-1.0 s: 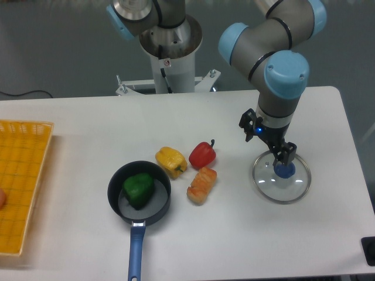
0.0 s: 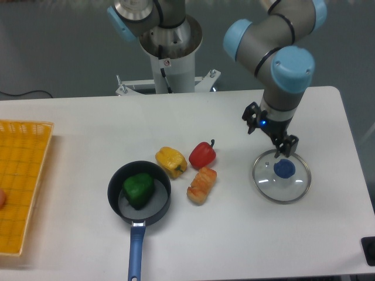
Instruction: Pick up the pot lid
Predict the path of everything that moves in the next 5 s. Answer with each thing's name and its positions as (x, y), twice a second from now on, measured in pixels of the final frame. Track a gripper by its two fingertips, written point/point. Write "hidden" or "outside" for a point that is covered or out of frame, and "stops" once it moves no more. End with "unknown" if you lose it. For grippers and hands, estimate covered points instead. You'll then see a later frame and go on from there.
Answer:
gripper: (275, 157)/(251, 135) (288, 142)/(261, 123) (294, 145)/(267, 126) (308, 160)/(281, 141) (311, 167)/(284, 149) (303, 173)/(277, 155) (300, 176)/(274, 158) (299, 177)/(273, 159) (296, 179)/(272, 163) (292, 178)/(276, 167) (291, 177)/(278, 168)

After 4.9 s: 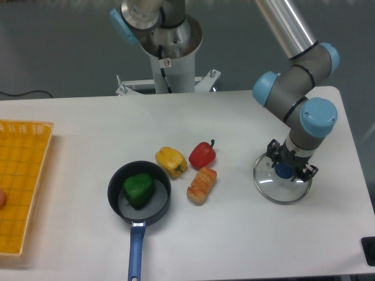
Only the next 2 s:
glass pot lid with blue knob: (282, 177) (283, 177) (281, 168) (278, 160) (276, 151)
gripper: (291, 177)/(277, 168) (290, 176)/(278, 168) (294, 173)/(281, 164) (290, 160)/(278, 152) (283, 149)/(271, 140)

